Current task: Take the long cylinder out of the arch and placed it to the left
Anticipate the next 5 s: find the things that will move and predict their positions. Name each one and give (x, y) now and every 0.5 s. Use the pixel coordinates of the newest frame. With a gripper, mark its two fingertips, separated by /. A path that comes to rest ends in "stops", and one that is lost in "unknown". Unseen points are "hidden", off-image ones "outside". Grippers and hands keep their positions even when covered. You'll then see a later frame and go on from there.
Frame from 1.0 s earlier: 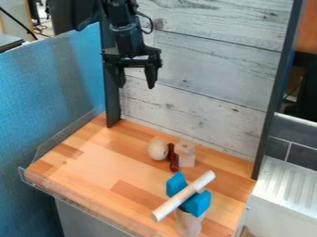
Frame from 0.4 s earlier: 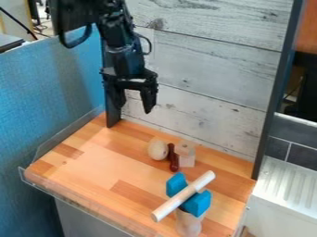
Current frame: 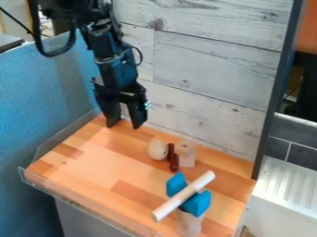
long wooden cylinder: (183, 196) (183, 196) (183, 196) (183, 196) (183, 196) (183, 196) (183, 196) (177, 186) (173, 150) (154, 113) (142, 121)
black robot gripper: (112, 119)/(136, 129) (114, 148)/(139, 166) (123, 164)/(147, 186) (127, 173)/(151, 196) (131, 182)/(155, 207) (136, 190)/(161, 216) (140, 201)/(165, 229) (146, 198)/(160, 211) (141, 165)/(154, 174) (131, 128)/(144, 135) (124, 138)/(137, 142)

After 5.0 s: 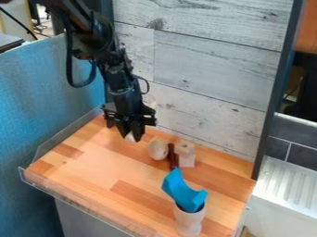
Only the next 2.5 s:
long wooden cylinder: (142, 121) (134, 131) (124, 141) (126, 143) (127, 145) (129, 146)
black robot gripper: (124, 138)/(137, 142) (115, 145)/(127, 150) (107, 150)/(120, 153) (101, 136)/(118, 141) (94, 122)/(116, 128) (89, 110)/(114, 118)

